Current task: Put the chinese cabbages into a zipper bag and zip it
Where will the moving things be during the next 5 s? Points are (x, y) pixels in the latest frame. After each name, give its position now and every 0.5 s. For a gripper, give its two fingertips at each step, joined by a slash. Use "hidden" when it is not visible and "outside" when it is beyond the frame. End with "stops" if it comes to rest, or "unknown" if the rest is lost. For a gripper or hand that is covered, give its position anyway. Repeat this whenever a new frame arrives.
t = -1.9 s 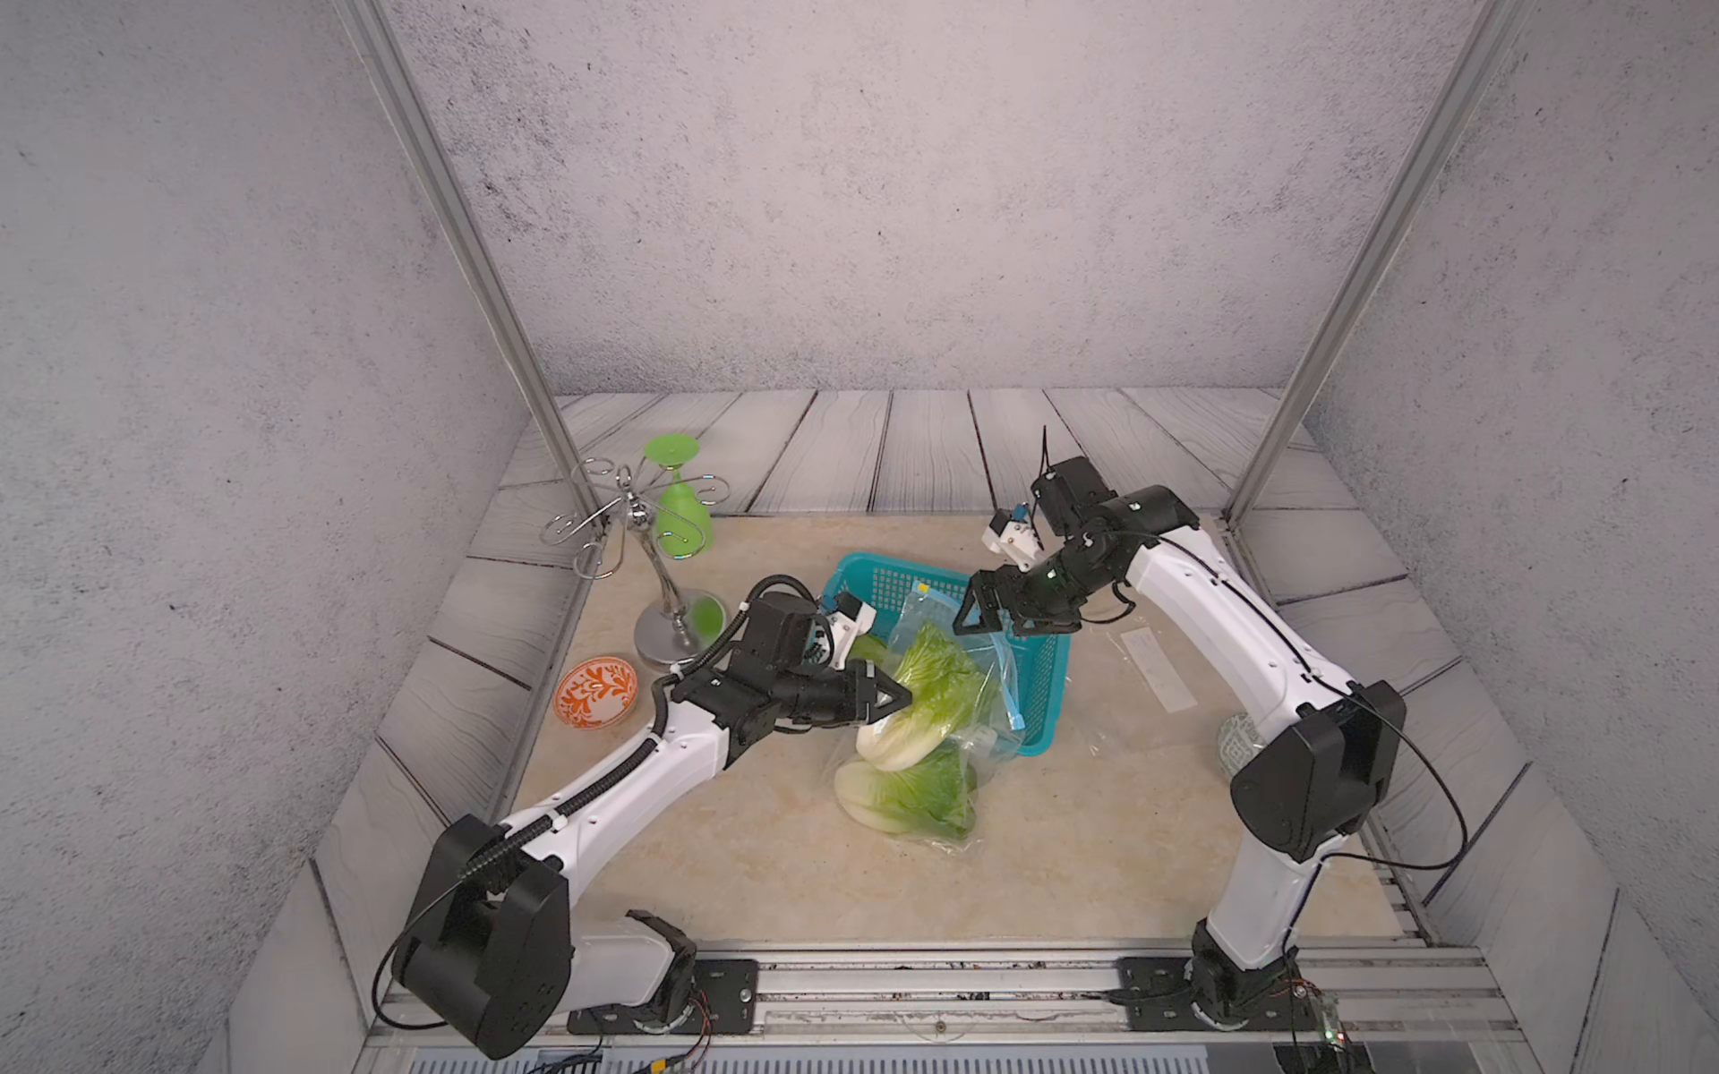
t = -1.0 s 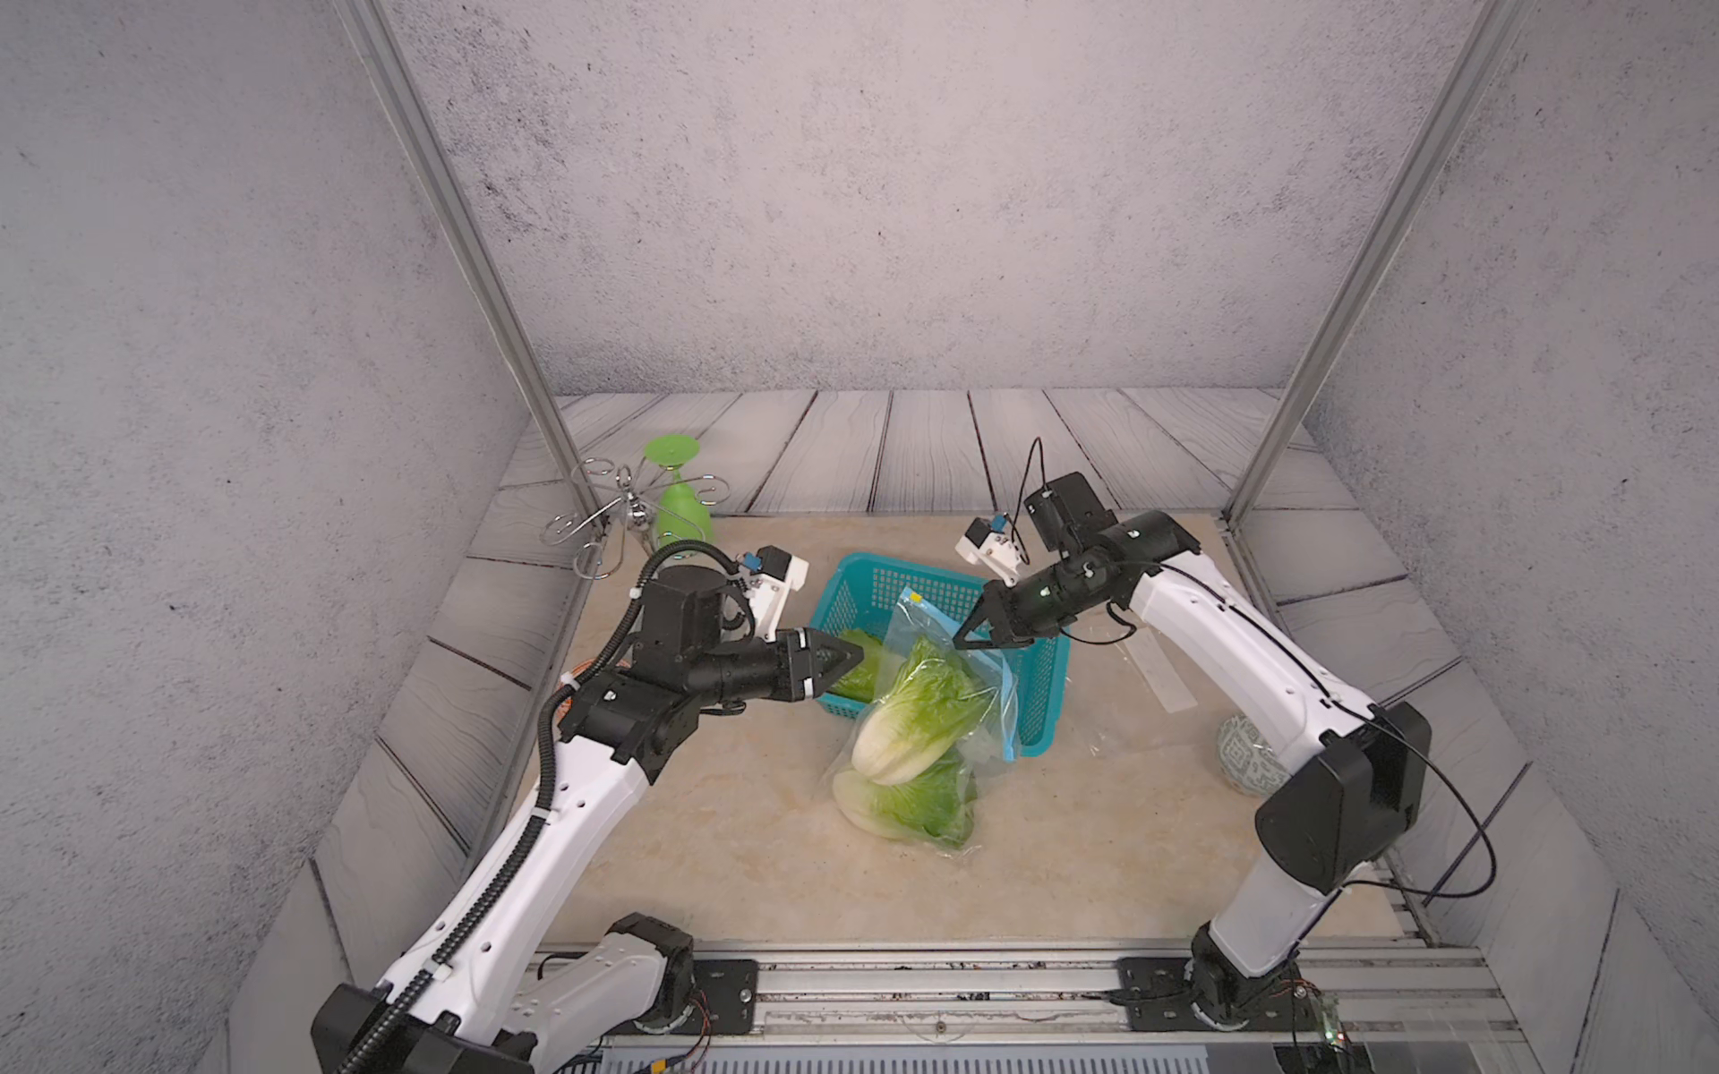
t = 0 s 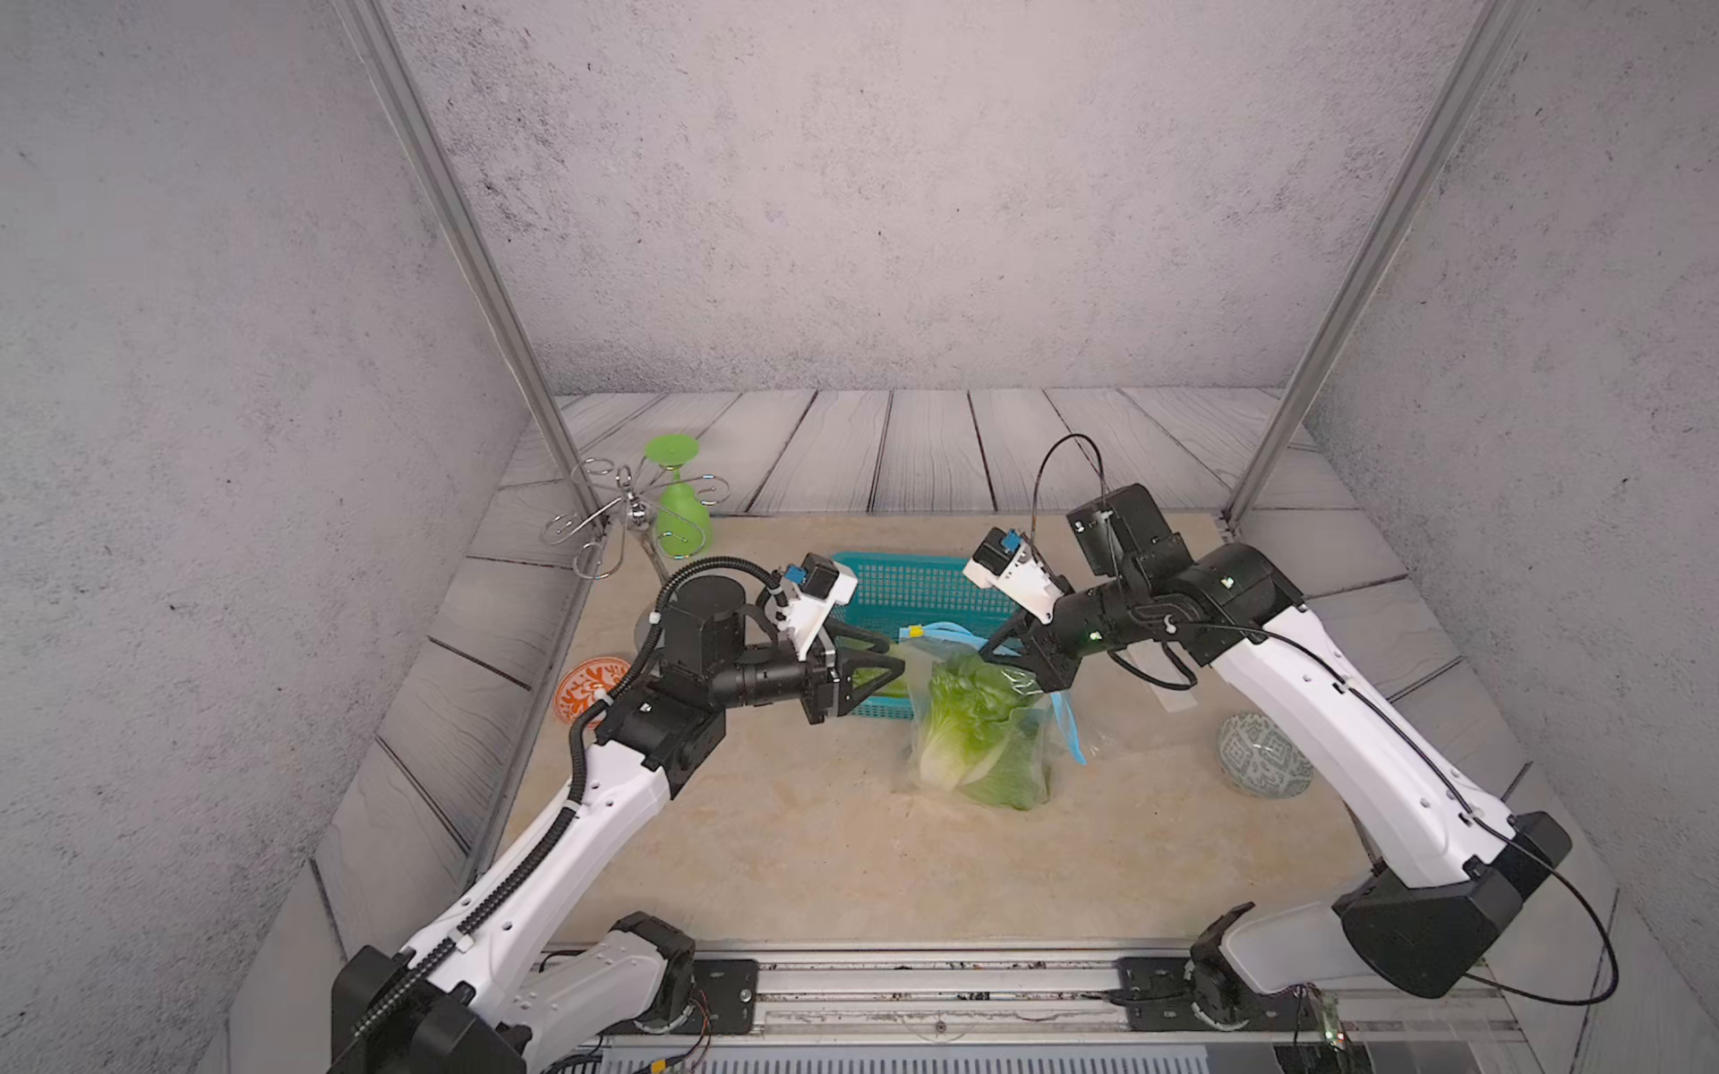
clear zipper bag with blue seal: (983, 717) (983, 717) (983, 718) (980, 723) (978, 726) (978, 728) (978, 728) (974, 727) (949, 722) (911, 719) (895, 720)
chinese cabbage: (964, 722) (964, 722) (964, 723) (965, 729) (969, 734) (973, 737) (975, 737) (972, 736) (947, 731) (905, 731) (885, 739)
chinese cabbage: (983, 765) (980, 765) (980, 765) (976, 765) (972, 765) (972, 765) (972, 765) (969, 765) (942, 763) (897, 767) (877, 775)
robot's left gripper: (891, 647)/(904, 667) (914, 652)/(914, 653) (912, 643)/(920, 660) (919, 663)/(919, 663) (919, 669)/(919, 669) (918, 669)/(918, 669) (917, 666)/(917, 666) (916, 660)/(916, 660) (892, 654)/(892, 654) (849, 636)/(849, 636) (830, 641)/(830, 641)
robot's right gripper: (983, 654)/(983, 653) (982, 655)/(983, 654) (980, 657)/(980, 656) (976, 663)/(983, 648) (913, 670)/(922, 643) (906, 656)/(909, 646) (905, 657)/(908, 648) (903, 653)/(905, 649) (919, 654)/(920, 650) (980, 655)/(982, 651) (983, 671)/(985, 667)

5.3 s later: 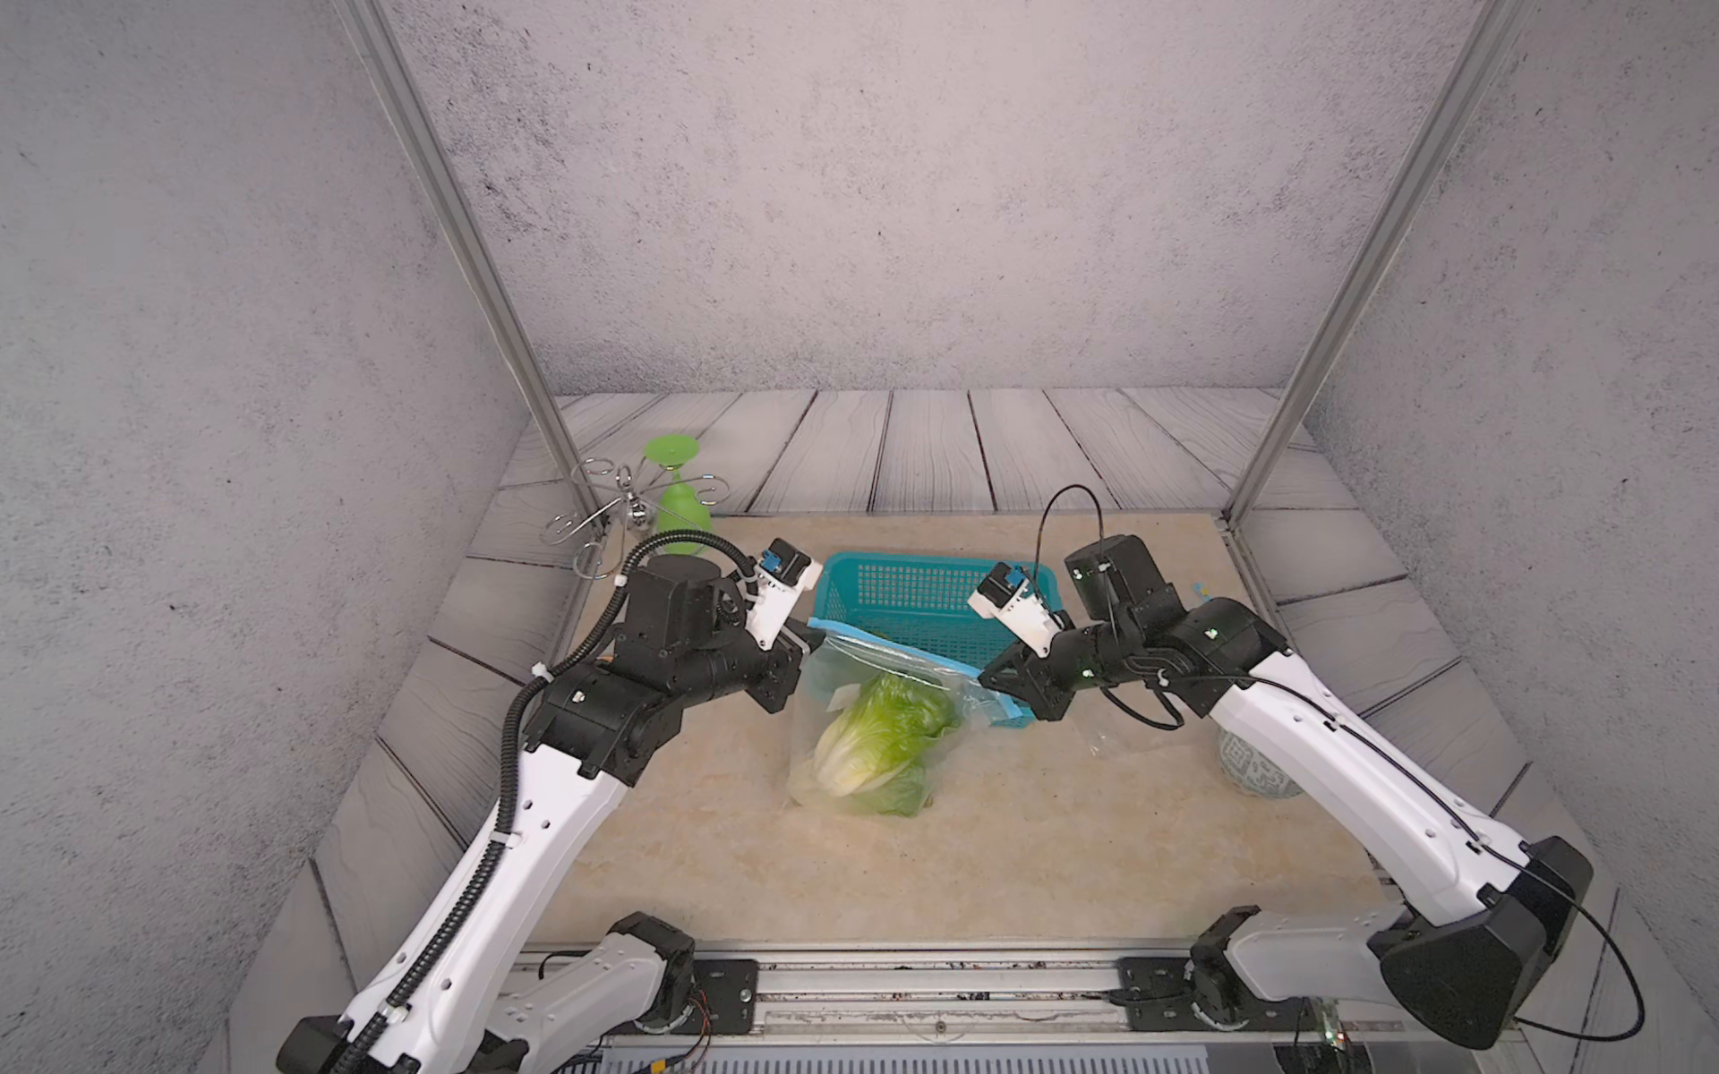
clear zipper bag with blue seal: (889, 717) (878, 709) (827, 703) (728, 730) (703, 738) stops
chinese cabbage: (878, 736) (868, 730) (819, 725) (714, 752) (702, 712) stops
chinese cabbage: (870, 771) (865, 765) (817, 752) (706, 808) (687, 801) (682, 781) stops
clear zipper bag with white label: (1171, 671) (1171, 671) (1171, 671) (1171, 671) (1171, 671) (1171, 671) (1171, 671) (1171, 671) (1171, 671) (1160, 645) (1094, 596)
robot's left gripper: (821, 632)/(822, 632) (800, 625)/(801, 625) (740, 630)/(740, 630) (649, 630)/(649, 630) (637, 638)/(662, 633) (670, 618)/(703, 614) (761, 642)/(790, 642) (775, 668)/(801, 666) (811, 670)/(835, 669) (807, 667)/(832, 666) (799, 646)/(823, 644)
robot's right gripper: (986, 678)/(989, 674) (993, 685)/(996, 682) (942, 696)/(945, 692) (843, 683)/(846, 681) (799, 642)/(812, 637) (916, 610)/(951, 606) (1084, 671)/(1130, 677) (1142, 709)/(1200, 737) (1121, 716)/(1165, 759) (1136, 721)/(1139, 725) (1098, 501)/(1099, 502)

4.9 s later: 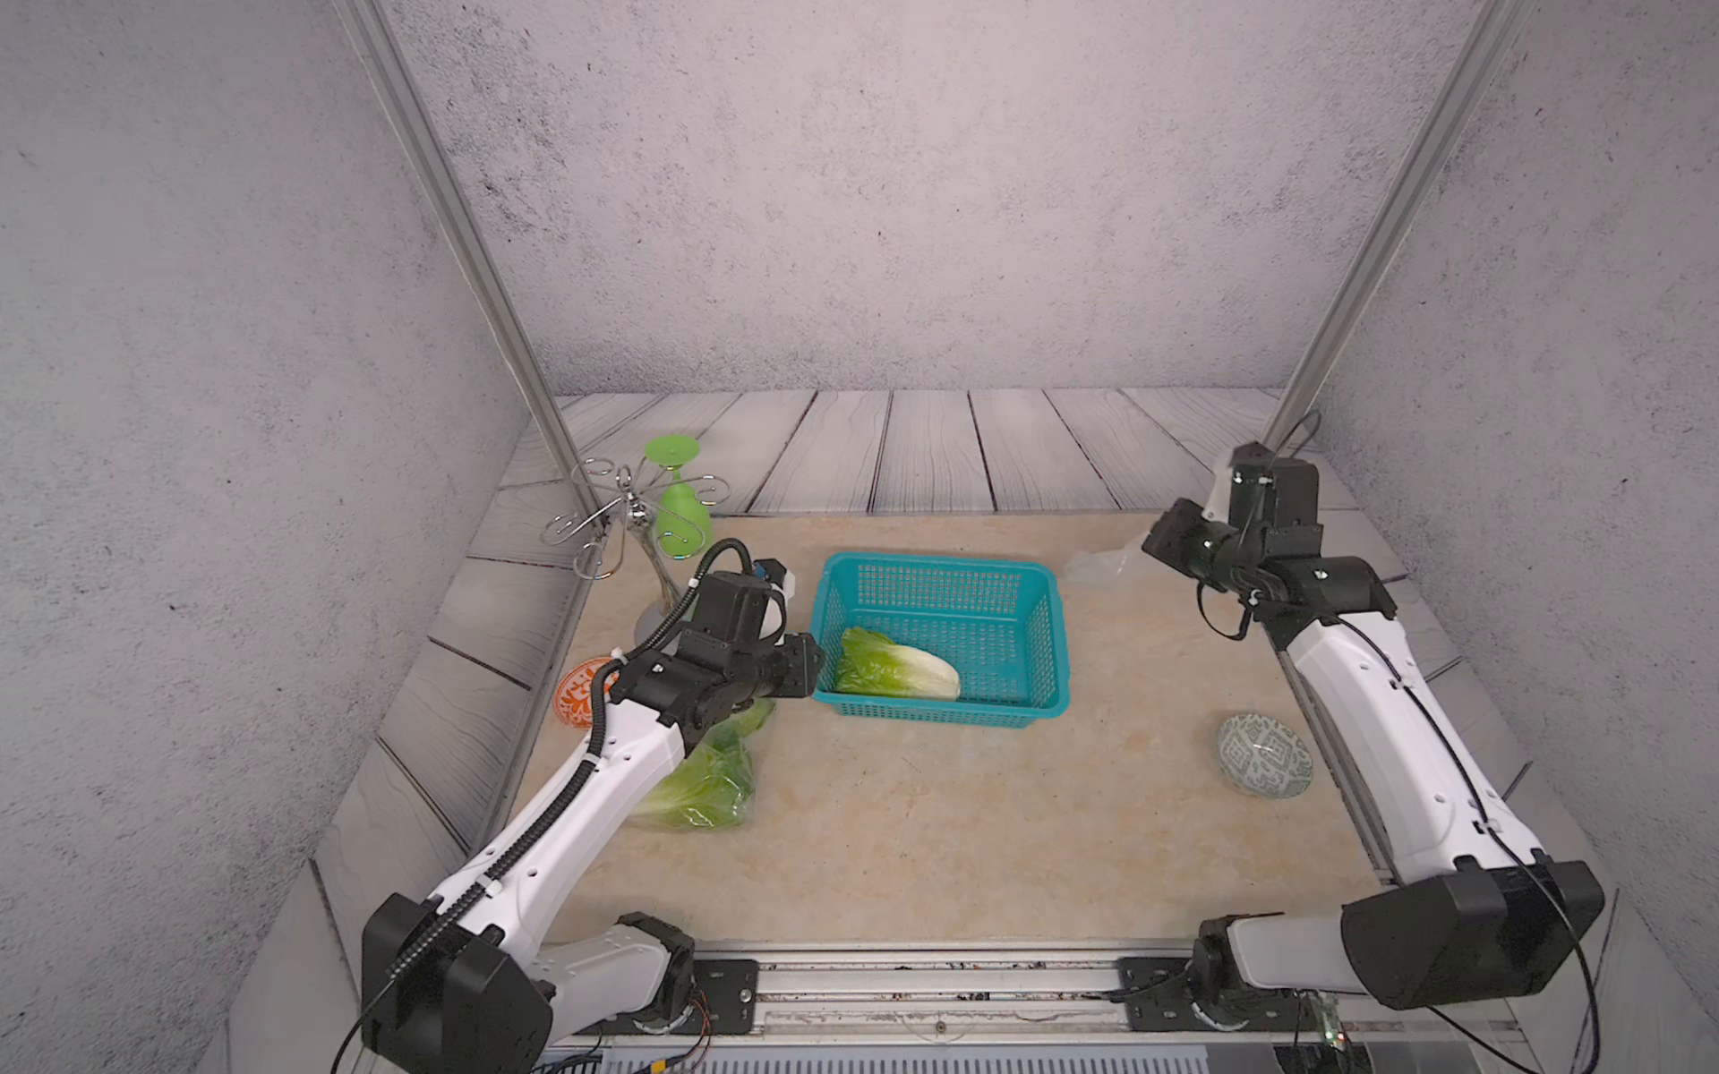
clear zipper bag with white label: (1128, 572) (959, 695) (895, 753) (897, 761) (893, 763) (887, 763) (888, 756) (903, 742) (937, 716) (971, 712) (966, 764)
robot's left gripper: (802, 655)/(827, 654) (748, 632)/(774, 627) (788, 653)/(818, 649) (795, 696)/(822, 691) (796, 694)/(823, 690) (797, 694)/(824, 690) (797, 693)/(824, 689) (797, 677)/(824, 672) (841, 669)/(867, 660) (868, 669)/(895, 663) (858, 764)/(901, 753)
robot's right gripper: (1151, 529)/(1152, 529) (945, 655)/(945, 655) (966, 775)/(988, 779) (947, 681)/(995, 675) (932, 660)/(966, 666) (932, 662)/(951, 668) (937, 663)/(938, 663) (959, 631)/(959, 631) (991, 638)/(991, 638) (1036, 619)/(1036, 620) (1043, 684)/(1044, 684)

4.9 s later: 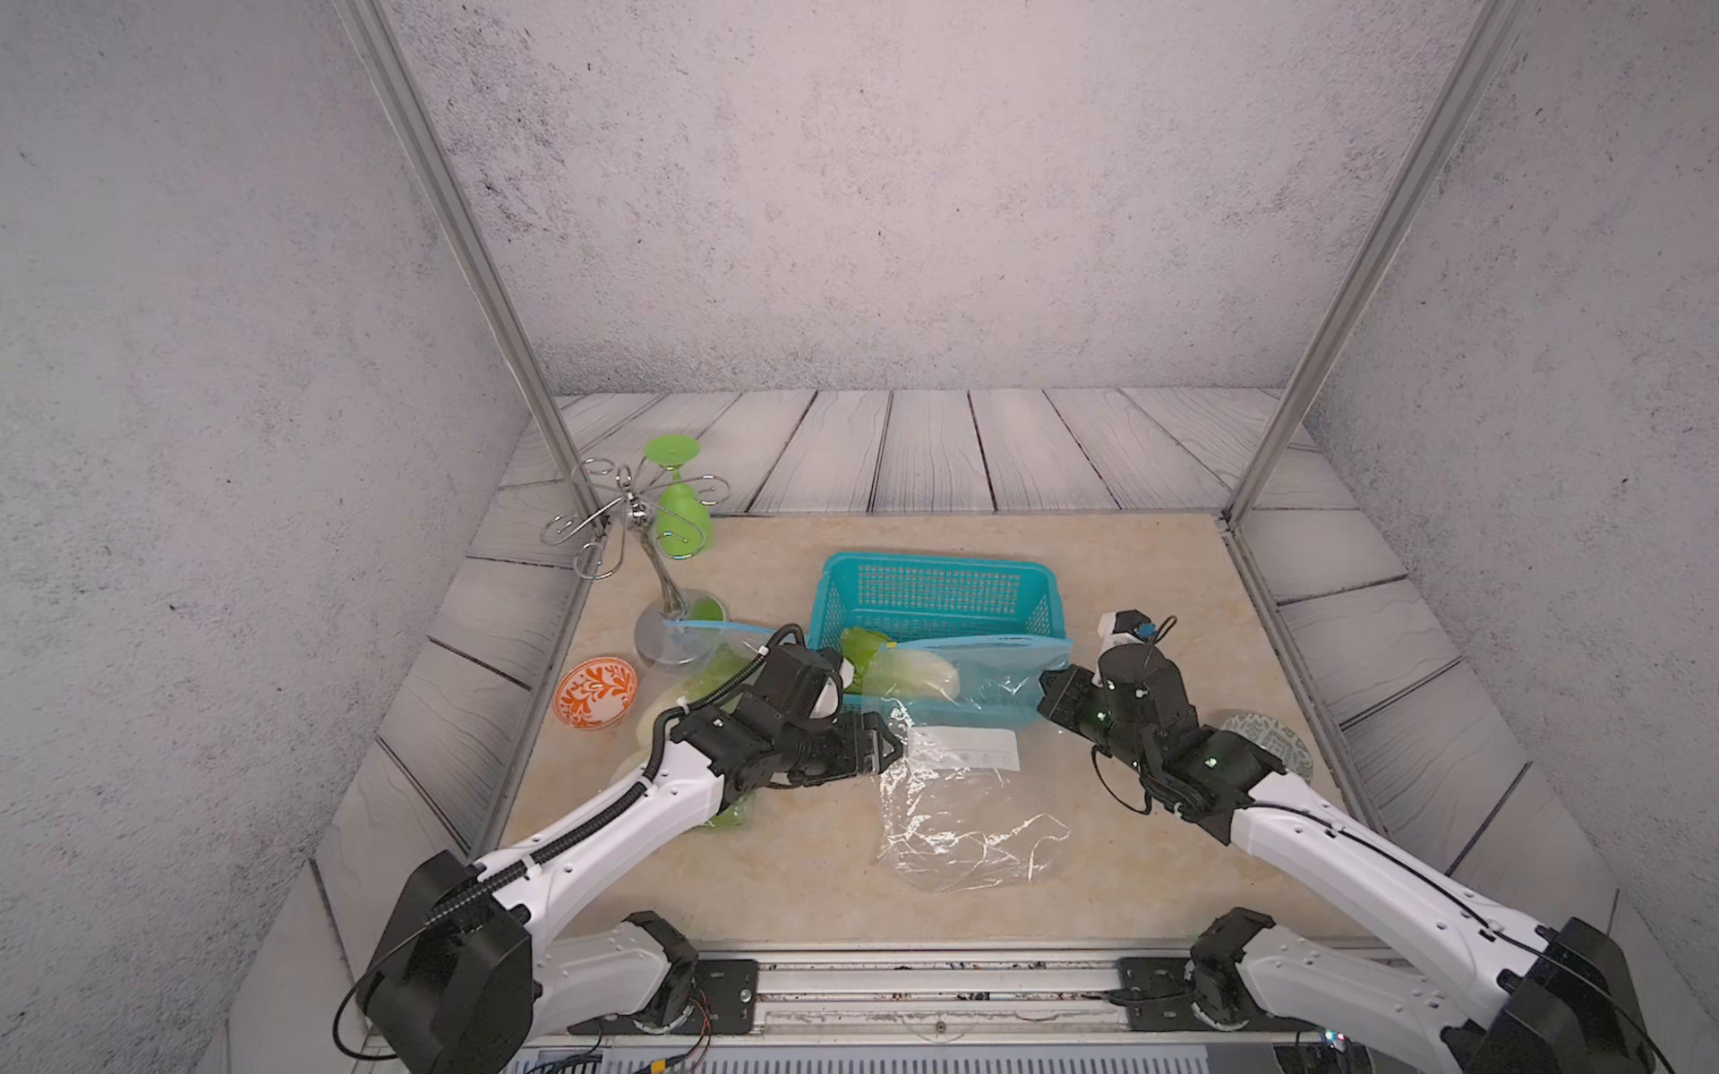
clear zipper bag with white label: (972, 760) (945, 767) (902, 768) (875, 763) (857, 757) (850, 750) (849, 744) (852, 741) (842, 767) (844, 780) (848, 783)
robot's left gripper: (861, 758)/(903, 747) (897, 768)/(903, 766) (850, 719)/(850, 719) (817, 742)/(817, 742) (808, 731)/(808, 731) (805, 721)/(805, 721) (800, 713)/(803, 714) (785, 679)/(812, 682) (891, 678)/(927, 671) (928, 703)/(953, 697) (934, 699)/(935, 699)
robot's right gripper: (1045, 676)/(1045, 676) (1037, 704)/(1038, 705) (1010, 697)/(1041, 702) (971, 666)/(1006, 680) (959, 690)/(968, 693) (960, 691)/(981, 696) (953, 697)/(955, 697) (991, 705)/(992, 705) (963, 722)/(964, 722) (954, 742)/(955, 742) (963, 749)/(964, 749)

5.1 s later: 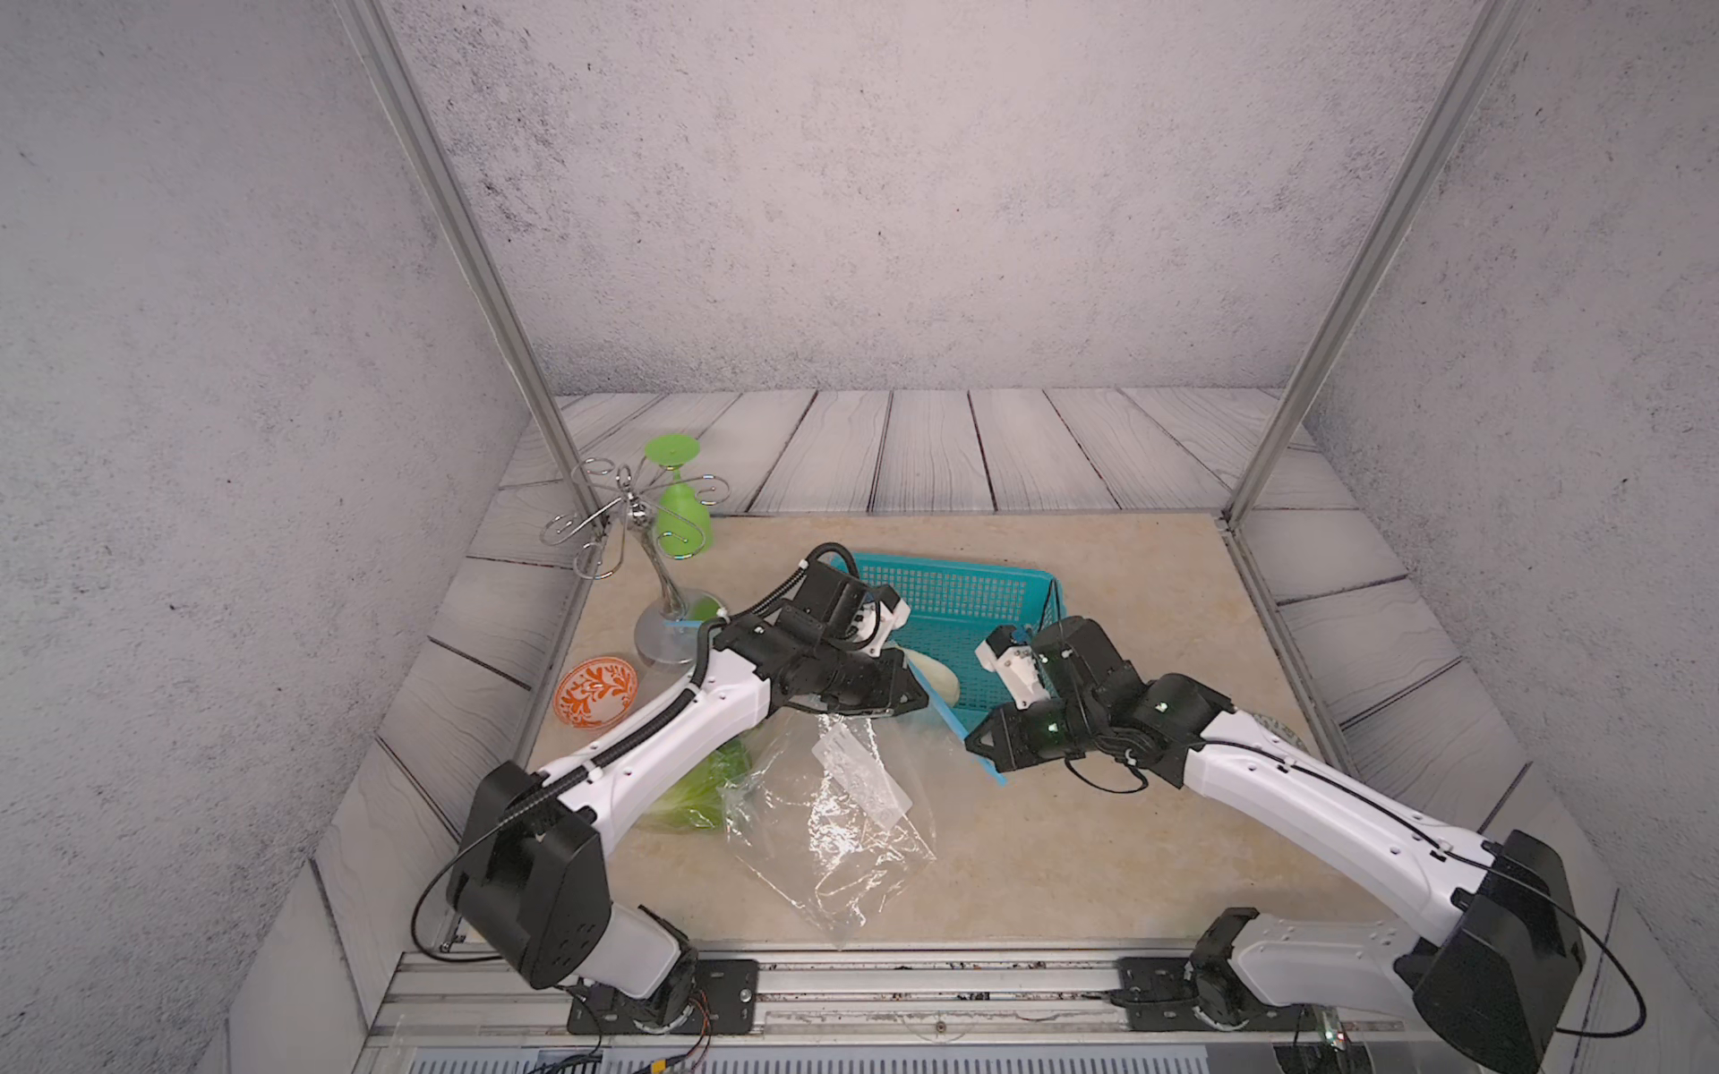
clear zipper bag with white label: (849, 784) (888, 768) (927, 752) (920, 747) (903, 712) (882, 699) (860, 728) (851, 732) stops
robot's left gripper: (924, 701)/(931, 700) (885, 724)/(904, 723) (887, 734)/(907, 732) (791, 739)/(833, 736) (816, 791)/(831, 785) (768, 665)/(789, 659) (789, 688)/(820, 691) (903, 719)/(928, 719) (894, 709)/(918, 702) (906, 701)/(926, 692) (913, 717)/(927, 712)
robot's right gripper: (969, 743)/(970, 743) (1036, 732)/(1037, 732) (1045, 724)/(1046, 725) (1037, 713)/(1038, 713) (1037, 714)/(1037, 715) (1000, 735)/(1000, 736) (986, 734)/(986, 735) (968, 729)/(968, 729) (943, 756)/(944, 756) stops

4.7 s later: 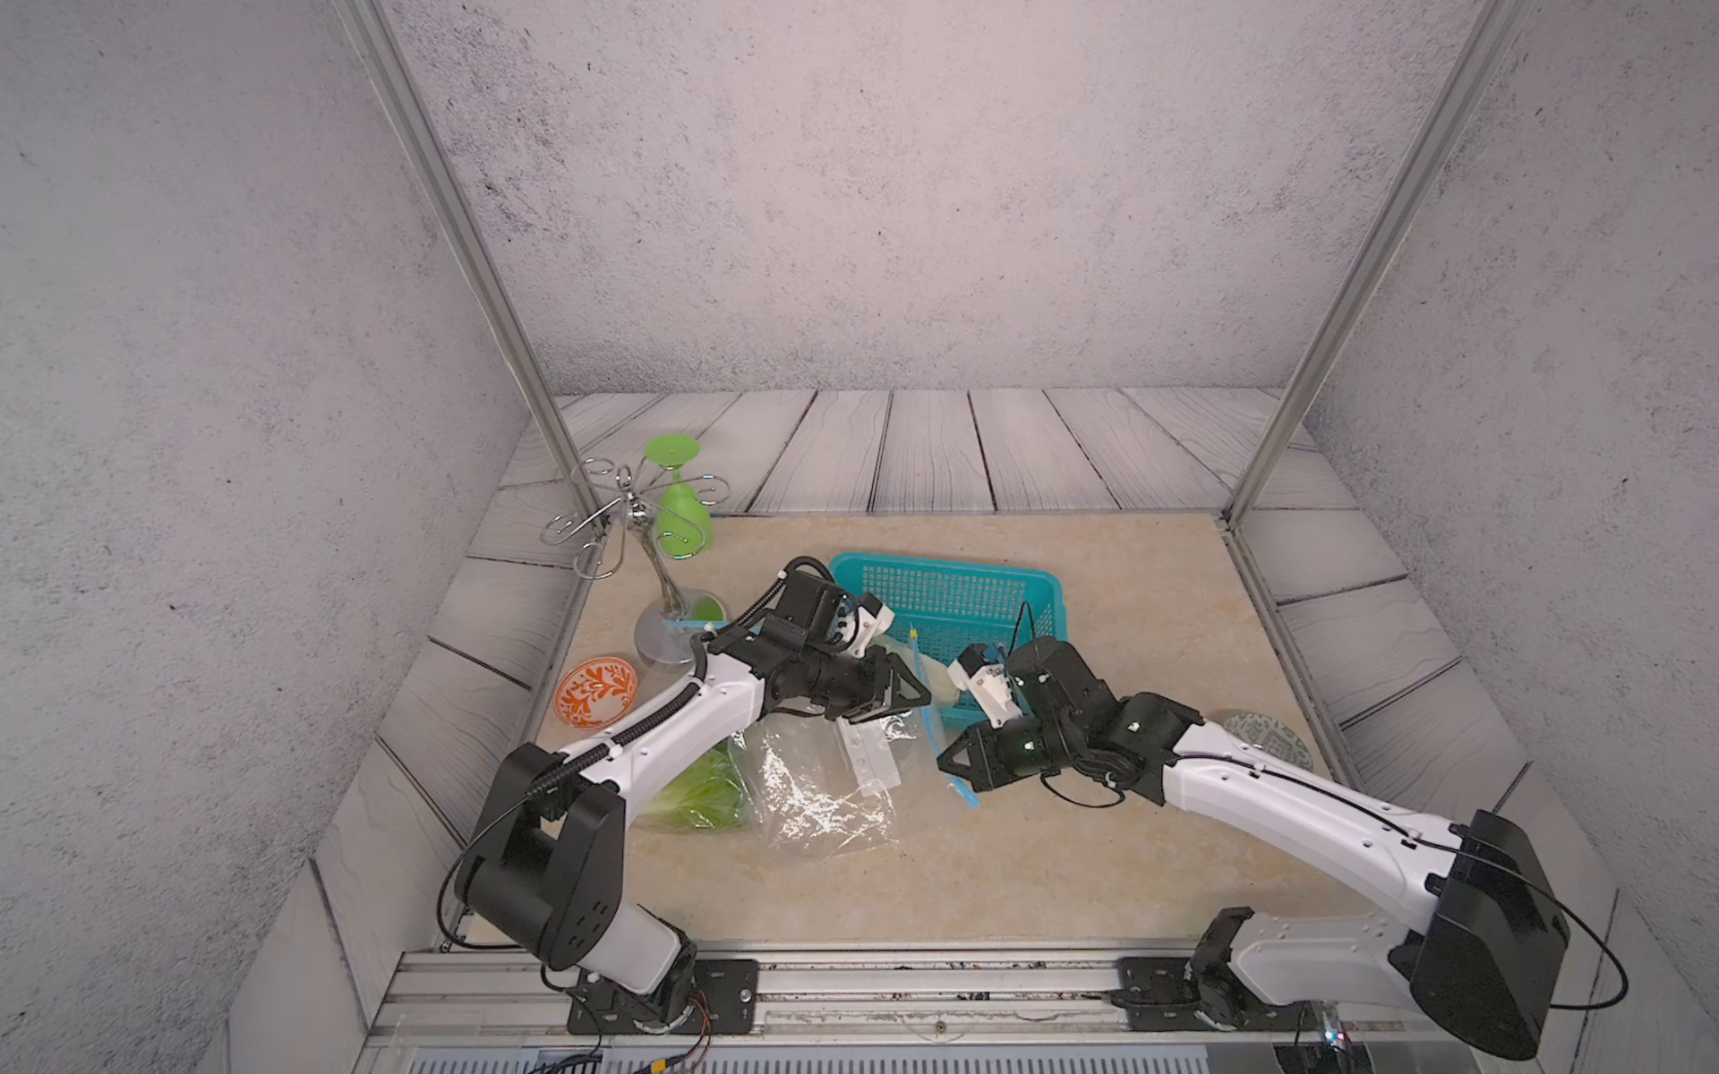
robot's left gripper: (913, 705)/(932, 697) (915, 717)/(927, 712) (925, 726)/(937, 721) (929, 737)/(945, 730) (944, 738)/(944, 738) (931, 729)/(931, 729) (925, 729)/(925, 729) (914, 728)/(914, 728) stops
robot's right gripper: (940, 764)/(941, 763) (940, 763)/(941, 763) (939, 764)/(939, 764) (936, 767)/(936, 767) (934, 769)/(937, 768) (942, 700)/(971, 707) (929, 703)/(938, 706) (916, 700)/(943, 706) (909, 682)/(931, 687) (912, 683)/(939, 685) (910, 696)/(930, 696)

